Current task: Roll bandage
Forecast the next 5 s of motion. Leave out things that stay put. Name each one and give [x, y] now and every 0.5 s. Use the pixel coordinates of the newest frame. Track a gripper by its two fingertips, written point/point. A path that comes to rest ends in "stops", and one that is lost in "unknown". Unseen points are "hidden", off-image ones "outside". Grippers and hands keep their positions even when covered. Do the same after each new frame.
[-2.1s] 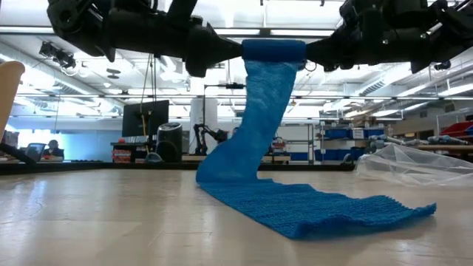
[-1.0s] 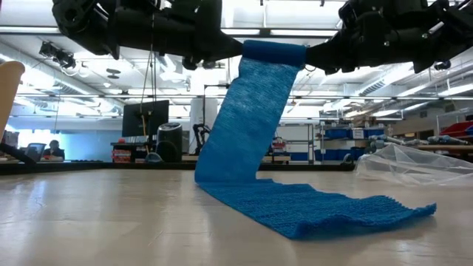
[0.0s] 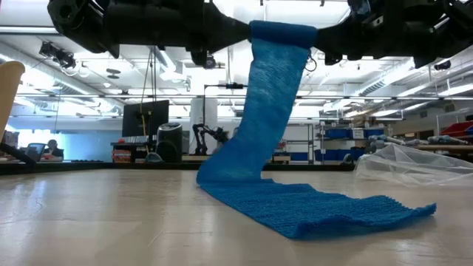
blue bandage: [260, 129] [260, 131] [259, 133] [267, 136] [252, 138] [247, 140] [246, 141] [249, 142] [250, 141] [252, 138] [256, 135]
robot's left gripper: [254, 32]/[255, 30] [253, 46]/[254, 45] [254, 41]/[255, 40] [258, 47]/[258, 47] [247, 62]/[247, 62] [251, 55]/[253, 53] [248, 62]/[249, 62] [255, 53]/[255, 52] [251, 57]/[251, 57] [240, 53]/[243, 51] [247, 39]/[251, 33]
robot's right gripper: [305, 35]/[305, 35] [307, 33]/[307, 33] [305, 41]/[304, 42] [289, 51]/[288, 51] [296, 49]/[296, 49] [296, 47]/[293, 51] [294, 48]/[288, 57] [285, 66]/[284, 71] [286, 66]/[286, 66] [297, 47]/[297, 47] [297, 45]/[296, 46]

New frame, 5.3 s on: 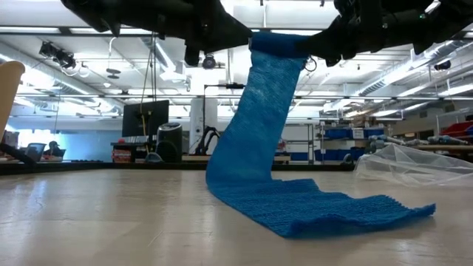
blue bandage: [259, 133] [259, 133] [259, 133] [259, 133] [258, 133] [257, 133] [239, 142] [233, 144] [233, 144] [262, 115] [253, 86]
robot's left gripper: [249, 39]/[253, 32] [253, 35]/[256, 26] [260, 39]/[262, 29] [261, 35]/[261, 34] [253, 44]/[253, 44] [242, 53]/[242, 53] [227, 81]/[227, 81] [223, 89]/[224, 89] [227, 88]/[227, 88] [225, 91]/[226, 91] [210, 104]/[210, 104]
robot's right gripper: [296, 46]/[296, 46] [296, 45]/[296, 45] [297, 44]/[297, 45] [297, 43]/[296, 44] [296, 48]/[295, 53] [305, 50]/[298, 57] [336, 100]/[318, 106] [326, 161]/[312, 160] [320, 185]/[317, 185] [303, 52]/[303, 52] outside

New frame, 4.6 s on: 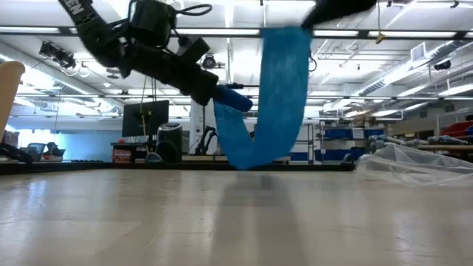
blue bandage: [269, 108] [250, 84] [238, 73] [234, 58] [239, 38] [245, 19] [246, 20] [223, 79] [222, 70] [229, 52] [228, 45]
robot's left gripper: [224, 94]/[224, 94] [207, 107]/[208, 107] [204, 106]/[204, 106] [201, 103]/[201, 103] [209, 94]/[209, 94] [224, 23]/[224, 23] outside outside outside outside outside
robot's right gripper: [304, 23]/[303, 23] outside outside outside outside outside [240, 30]/[241, 30] [276, 29]/[274, 32] [291, 55]/[287, 62] [282, 55]/[270, 69] [260, 61]/[248, 82]

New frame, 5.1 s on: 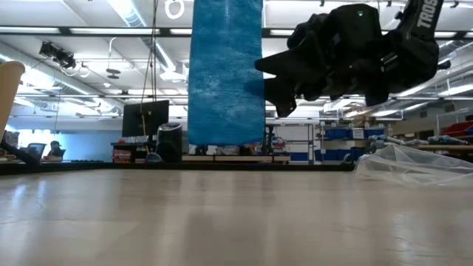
blue bandage: [228, 44] [234, 31] [236, 18] [214, 16] [206, 28] [198, 41] [180, 10] [178, 21] [178, 32] hidden hidden
robot's left gripper: outside outside outside [175, 17]/[175, 17] [161, 66]/[161, 66] [171, 73]/[171, 74] [154, 20]/[154, 20] outside [145, 57]/[145, 57] [154, 15]/[154, 15] outside
robot's right gripper: [257, 65]/[245, 85] [248, 81]/[245, 86] [262, 58]/[262, 58] outside outside outside outside outside outside outside outside

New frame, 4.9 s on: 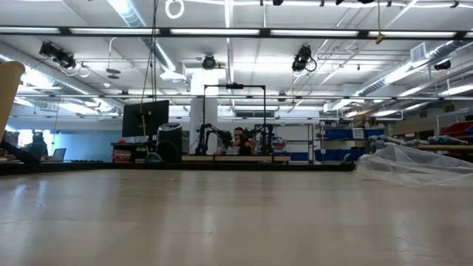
blue bandage: hidden [245, 2] [226, 6] [193, 14] [206, 38] [227, 24] [238, 15] [241, 11] [234, 10] [215, 11] [227, 27]
robot's left gripper: outside outside outside outside outside outside outside outside outside [174, 1]/[175, 1] [194, 46]/[195, 46]
robot's right gripper: outside [235, 6]/[236, 7] [235, 11]/[239, 22] outside/[236, 14] [273, 14]/[266, 30] [277, 25]/[264, 45] [267, 12]/[249, 41] [258, 22]/[248, 39] outside outside outside

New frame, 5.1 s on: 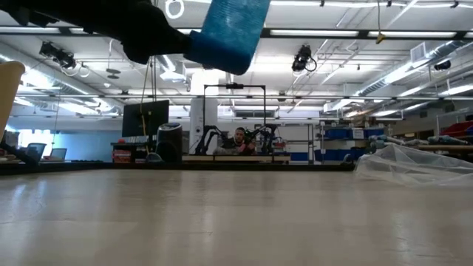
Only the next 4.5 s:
blue bandage: [231, 31] [246, 24] [254, 10] [256, 4] [258, 6] [260, 12] [265, 17] [267, 19] stops
robot's left gripper: [200, 47]/[200, 48] [217, 39]/[217, 39] outside outside outside outside outside outside outside outside
robot's right gripper: outside outside outside [231, 8]/[234, 18] [232, 8]/[236, 25] [238, 31]/[243, 48] [243, 43]/[248, 60] [260, 63]/[261, 76] [261, 38]/[259, 59] [265, 50]/[262, 70]

